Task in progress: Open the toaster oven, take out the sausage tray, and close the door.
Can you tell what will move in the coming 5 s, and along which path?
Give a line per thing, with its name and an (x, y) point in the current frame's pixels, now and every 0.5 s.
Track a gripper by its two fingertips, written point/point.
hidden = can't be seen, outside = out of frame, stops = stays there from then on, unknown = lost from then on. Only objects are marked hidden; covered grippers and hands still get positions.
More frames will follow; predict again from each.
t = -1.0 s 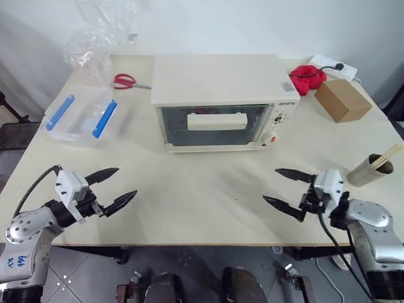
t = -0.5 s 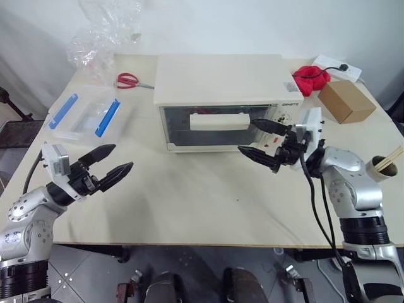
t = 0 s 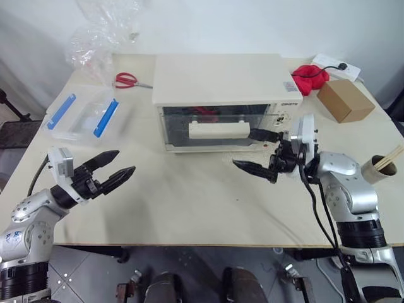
glass toaster oven door with white handle: (215, 132) (215, 145) (218, 149) (215, 170) (211, 174) (208, 174) (207, 175) (207, 175) (211, 174) stops
ridged metal baking tray: (210, 117) (208, 116) (212, 116) (211, 116) (207, 116) (204, 116) (202, 116) (203, 121) (212, 141) (223, 163) (212, 163)
red sausage: (205, 113) (204, 113) (208, 113) (206, 113) (203, 113) (199, 113) (197, 113) (199, 118) (206, 139) (214, 160) (204, 162)
left gripper: (119, 151)/(136, 167) (150, 119)/(154, 123) (179, 129)/(181, 130) (186, 162)/(186, 164) (176, 165)/(179, 171) (155, 161)/(166, 176) (140, 161)/(157, 179) (144, 162)/(160, 179) (146, 161)/(159, 176) (153, 164)/(159, 174) (186, 163)/(184, 167)
right gripper: (246, 133)/(232, 161) (245, 154)/(236, 189) (251, 160)/(242, 194) (311, 165)/(295, 194) (250, 132)/(242, 159) (221, 110)/(224, 125) (215, 119)/(216, 127) (215, 129)/(217, 132) (226, 152)/(227, 155) (239, 173)/(240, 177) (230, 172)/(232, 175)

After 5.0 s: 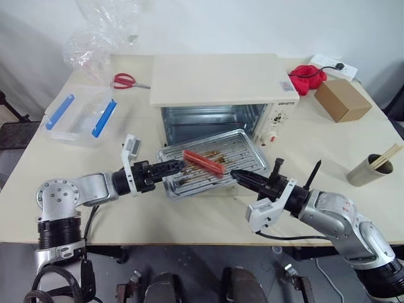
glass toaster oven door with white handle: (212, 174) (215, 174) (213, 174) (213, 174) (213, 174) (213, 174) (215, 153) (217, 129) (220, 129) (230, 130) (241, 132)
ridged metal baking tray: (212, 163) (208, 162) (191, 167) (143, 189) (98, 193) (89, 175) (94, 170) (104, 179) (153, 199) (198, 197) (234, 196)
red sausage: (204, 162) (202, 158) (188, 164) (145, 181) (99, 183) (87, 166) (92, 162) (103, 170) (155, 187) (209, 186) (251, 186)
left gripper: (186, 163)/(184, 167) (189, 164)/(187, 167) (175, 170)/(173, 173) (129, 196)/(128, 199) (91, 206)/(93, 209) (85, 189)/(86, 192) (88, 183)/(90, 186) (97, 191)/(99, 194) (138, 205)/(137, 209) (179, 198)/(177, 201) (213, 193)/(210, 196)
right gripper: (230, 172)/(232, 175) (228, 170)/(230, 174) (240, 154)/(235, 181) (274, 153)/(261, 182) (268, 179)/(262, 190) (253, 186)/(252, 187) (257, 155)/(256, 157) (260, 140)/(259, 143) (275, 184)/(267, 224) (295, 196)/(282, 232) (307, 202)/(292, 235)

